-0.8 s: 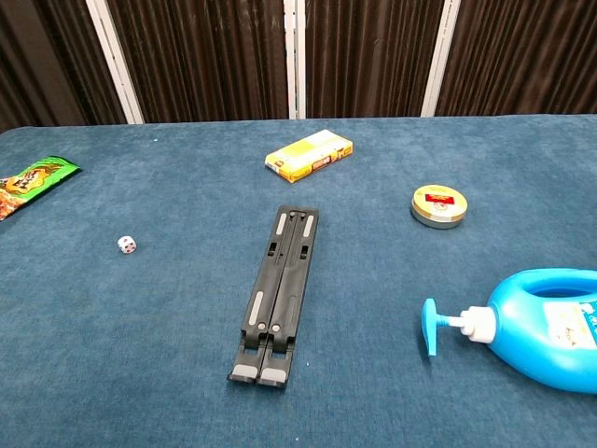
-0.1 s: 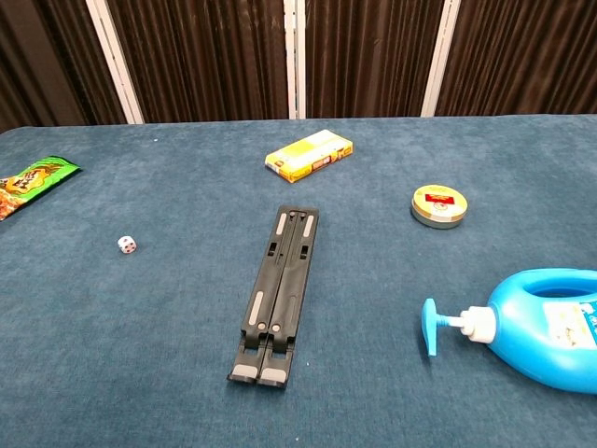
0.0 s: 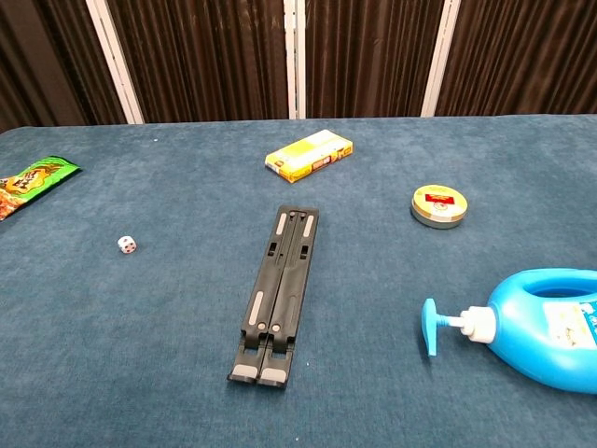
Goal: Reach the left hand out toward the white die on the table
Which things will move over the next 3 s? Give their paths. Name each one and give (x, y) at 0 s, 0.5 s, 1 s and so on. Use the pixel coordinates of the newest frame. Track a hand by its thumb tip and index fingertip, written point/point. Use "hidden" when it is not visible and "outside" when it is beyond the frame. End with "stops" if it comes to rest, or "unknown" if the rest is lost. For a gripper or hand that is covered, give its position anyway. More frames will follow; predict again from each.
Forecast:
white die: (127, 245) (127, 245) (127, 245) (127, 245) (126, 245) (126, 238) (184, 231)
five-fingered robot hand: outside (10, 229)/(60, 174) (70, 244)/(109, 209) (111, 251)/(141, 231) (119, 249)/(140, 236) (121, 244)/(135, 233) (164, 203)/(193, 177)

